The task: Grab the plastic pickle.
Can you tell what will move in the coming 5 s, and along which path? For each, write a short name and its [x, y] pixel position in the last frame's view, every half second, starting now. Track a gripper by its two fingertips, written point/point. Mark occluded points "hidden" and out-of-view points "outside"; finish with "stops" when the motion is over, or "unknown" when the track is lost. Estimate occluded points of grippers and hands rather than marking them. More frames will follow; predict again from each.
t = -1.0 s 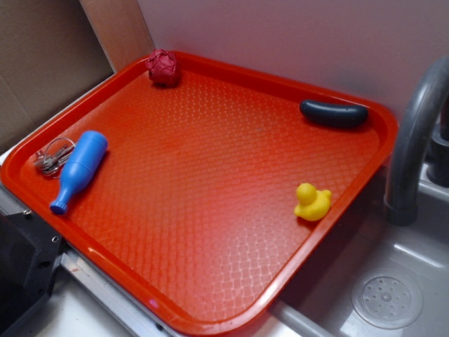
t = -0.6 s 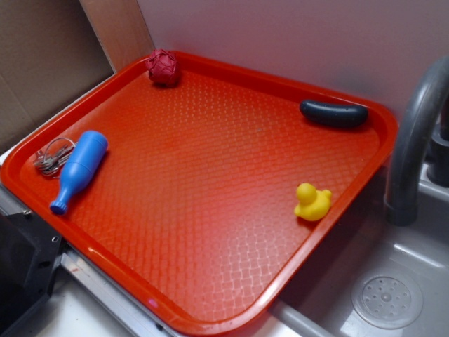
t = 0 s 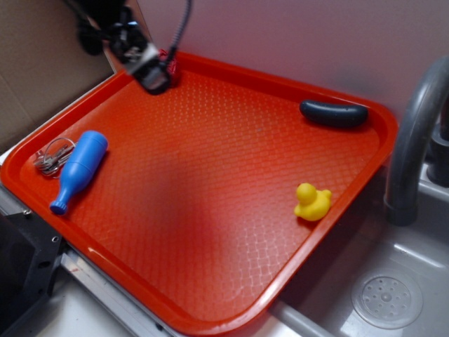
dark green plastic pickle: [334, 114] [334, 114] [334, 114] [334, 114] [334, 114] [347, 119] [353, 125] [352, 130] [351, 134] [354, 135] [342, 138]
robot's right gripper: [115, 35]/[141, 65] [190, 23]/[201, 60] [191, 25]/[202, 61] [269, 75]/[280, 118] [300, 84]/[314, 124] [325, 91]/[342, 128] [332, 101]/[339, 143] [329, 113]/[330, 156] [330, 100]/[335, 142] [358, 118]/[362, 156] [362, 125]/[364, 150]

